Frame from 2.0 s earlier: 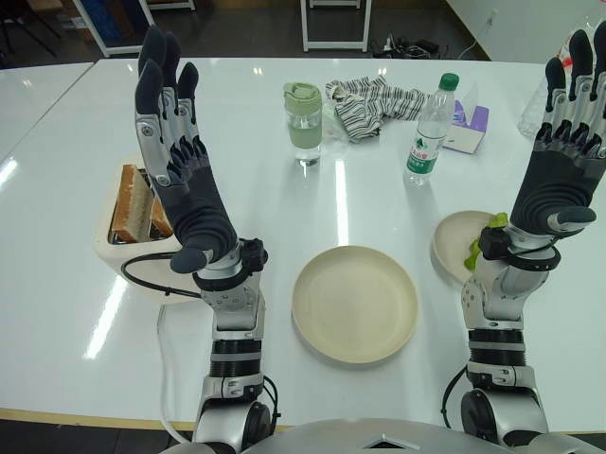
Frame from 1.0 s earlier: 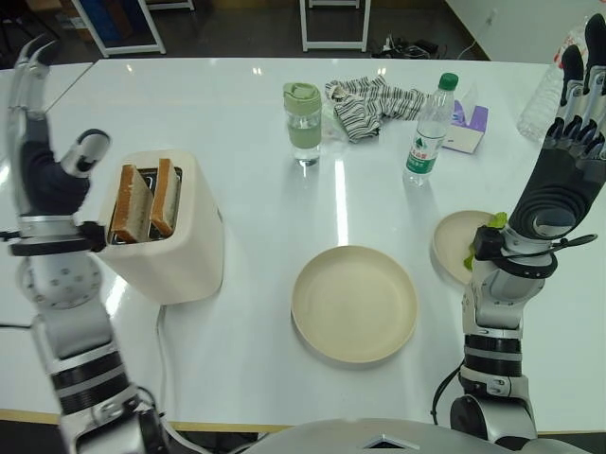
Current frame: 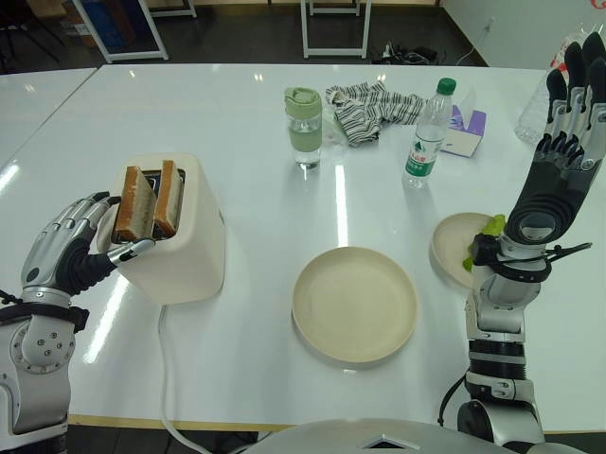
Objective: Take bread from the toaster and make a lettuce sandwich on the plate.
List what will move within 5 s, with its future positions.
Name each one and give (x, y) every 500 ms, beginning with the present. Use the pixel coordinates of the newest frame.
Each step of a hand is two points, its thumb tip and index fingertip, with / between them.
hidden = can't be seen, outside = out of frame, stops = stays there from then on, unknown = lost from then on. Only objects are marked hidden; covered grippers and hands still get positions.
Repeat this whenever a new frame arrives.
left robot hand: (153, 243)/(120, 199) (167, 236)/(134, 193) (151, 237)/(109, 191) (151, 241)/(109, 195) (144, 234)/(114, 199) (134, 213)/(107, 182) (127, 188)/(91, 151) (121, 163)/(75, 120) (147, 209)/(106, 161) (153, 235)/(112, 191) (152, 238)/(108, 193)
right robot hand: (538, 227)/(599, 60) (544, 229)/(604, 64) (546, 231)/(604, 68) (550, 235)/(604, 77) (553, 238)/(604, 83) (555, 240)/(604, 86) (557, 240)/(604, 88) stops

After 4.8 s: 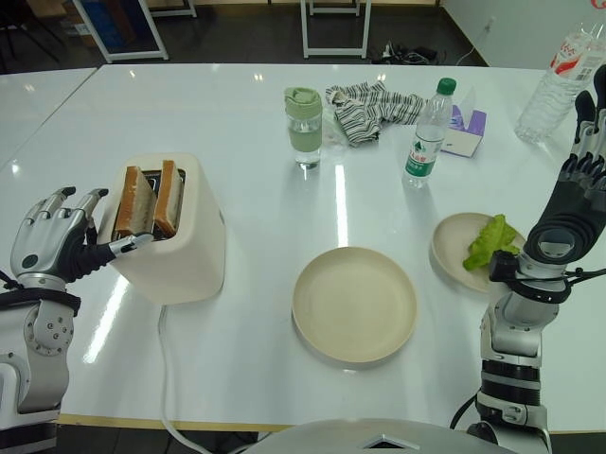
slice of bread: (138, 208) (138, 208) (143, 209) (147, 209) (147, 209) (147, 209) (147, 209) (141, 207) (135, 202) (132, 198) (120, 181)
left robot hand: (151, 237)/(107, 192) (152, 238)/(110, 194) (157, 240)/(119, 198) (157, 241)/(123, 199) (146, 237)/(107, 188) (152, 244)/(115, 194) (165, 250)/(128, 205) (148, 237)/(120, 207) (133, 217)/(113, 200) (129, 198)/(108, 187) (103, 157)/(83, 150)

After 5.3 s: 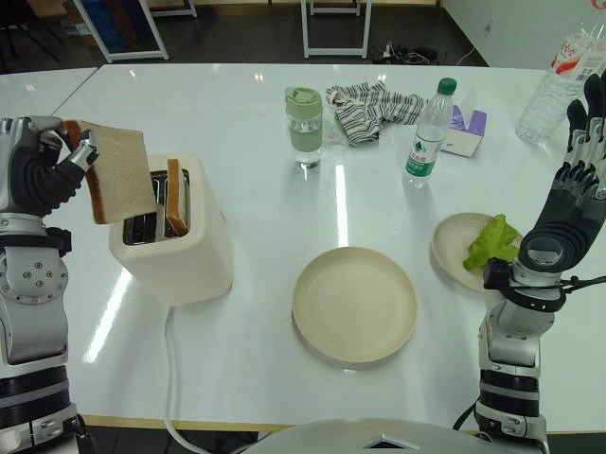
slice of bread: (114, 172) (155, 151) (238, 146) (356, 246) (373, 306) (362, 313) (357, 316) stops
small beige plate: (483, 252) (483, 252) (483, 252) (483, 252) (483, 252) (483, 252) (483, 252) (483, 252) (483, 252) (484, 250) (490, 240)
left robot hand: (90, 135)/(69, 130) (136, 106)/(118, 98) (232, 101)/(217, 85) (356, 216)/(351, 195) (366, 277)/(363, 257) (370, 278)/(370, 233) (293, 247)/(236, 103) (209, 244)/(94, 0) (202, 268)/(88, 1) (214, 271)/(109, 3) (220, 272)/(124, 5)
right robot hand: (544, 251)/(604, 88) (534, 244)/(600, 86) (528, 232)/(593, 77) (540, 205)/(604, 55) (532, 195)/(598, 44) (530, 197)/(591, 46) (534, 207)/(596, 88) (523, 250)/(559, 174) (502, 282)/(513, 224) (493, 283)/(499, 234) (504, 267)/(505, 249)

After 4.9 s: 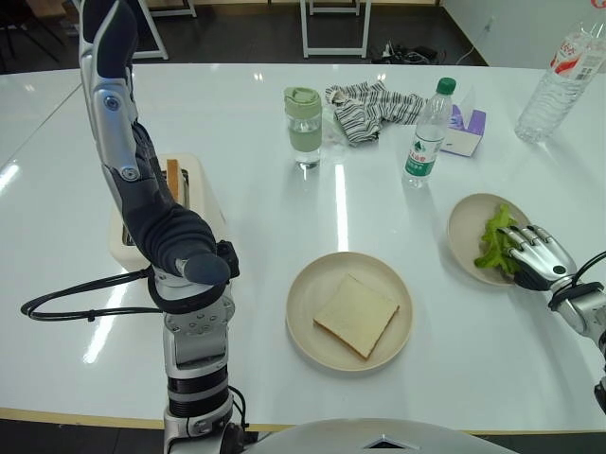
green lettuce leaf: (500, 243) (477, 241) (435, 261) (393, 281) (350, 301) (357, 307) (361, 311) stops
left robot hand: (218, 272)/(121, 5) (233, 268)/(142, 7) (220, 258)/(128, 4) (207, 247)/(114, 2) (194, 237)/(99, 0) (188, 235)/(90, 0) (178, 225)/(91, 34) (158, 200)/(113, 136) (210, 232)/(172, 184) (200, 230)/(155, 186) (204, 231)/(160, 187)
right robot hand: (505, 269)/(506, 250) (498, 258)/(502, 241) (460, 272)/(458, 254) (422, 286)/(413, 267) (384, 300)/(369, 280) (385, 325)/(364, 277) (402, 328)/(388, 250) (451, 288)/(471, 178) (439, 298)/(456, 195) (439, 302)/(456, 198) (437, 303)/(454, 200)

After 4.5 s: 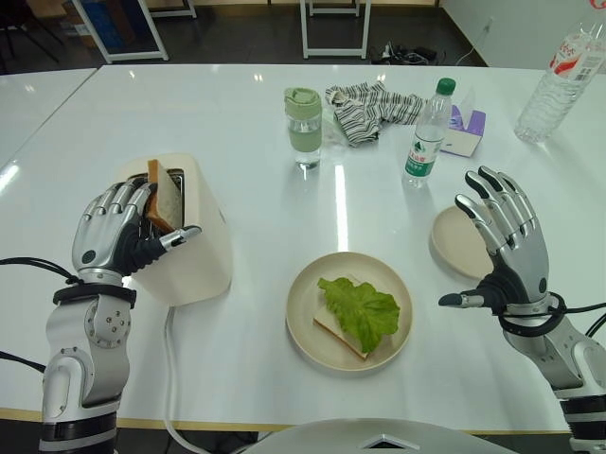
slice of bread: (168, 200) (171, 200) (175, 200) (177, 200) (171, 192) (157, 168) (167, 124) (303, 178) (346, 243) (359, 275) (358, 295)
left robot hand: (200, 230)/(155, 186) (204, 231)/(160, 187) (207, 232)/(164, 187) (204, 229)/(167, 191) (176, 206)/(157, 189) (148, 167)/(129, 152) (143, 123)/(119, 106) (285, 179)/(275, 154) (330, 253)/(332, 228) (347, 293)/(355, 268) (351, 321)/(362, 295)
right robot hand: (439, 302)/(456, 198) (437, 303)/(454, 200) (435, 304)/(452, 202) (433, 305)/(451, 205) (434, 307)/(453, 207) (435, 307)/(454, 209) (440, 299)/(462, 202) (462, 266)/(492, 166) (445, 265)/(454, 164) (430, 271)/(418, 179) (427, 299)/(392, 224)

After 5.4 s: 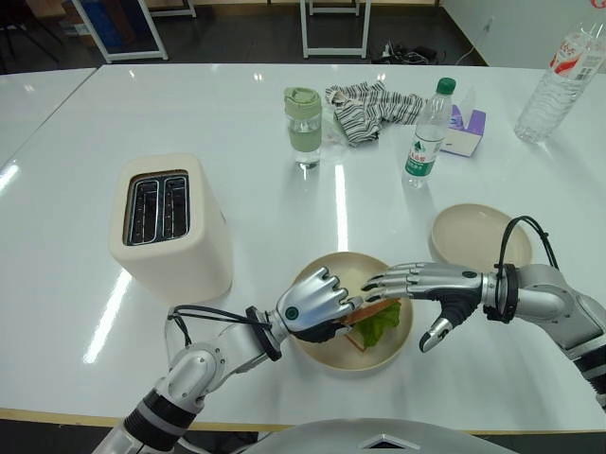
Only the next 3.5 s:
slice of bread: (354, 309) (354, 302) (353, 299) (352, 307) (351, 308) (351, 298) (350, 284) (349, 273)
slice of bread: (357, 296) (353, 294) (350, 294) (347, 302) (347, 304) (346, 293) (346, 280) (346, 270)
green lettuce leaf: (362, 309) (359, 303) (358, 300) (357, 306) (357, 307) (356, 297) (356, 284) (355, 273)
large beige plate: (349, 311) (351, 306) (351, 304) (351, 304) (351, 304) (351, 292) (351, 278) (350, 267)
left robot hand: (350, 327)/(362, 301) (349, 328)/(368, 299) (341, 331)/(360, 254) (267, 323)/(290, 227) (269, 382)/(284, 355) (249, 362)/(252, 272) (219, 319)/(208, 129) (194, 284)/(172, 15)
right robot hand: (422, 349)/(365, 299) (420, 346)/(368, 301) (418, 346)/(368, 308) (464, 327)/(391, 253) (456, 379)/(428, 357) (499, 353)/(487, 285) (558, 303)/(551, 157) (604, 263)/(602, 55)

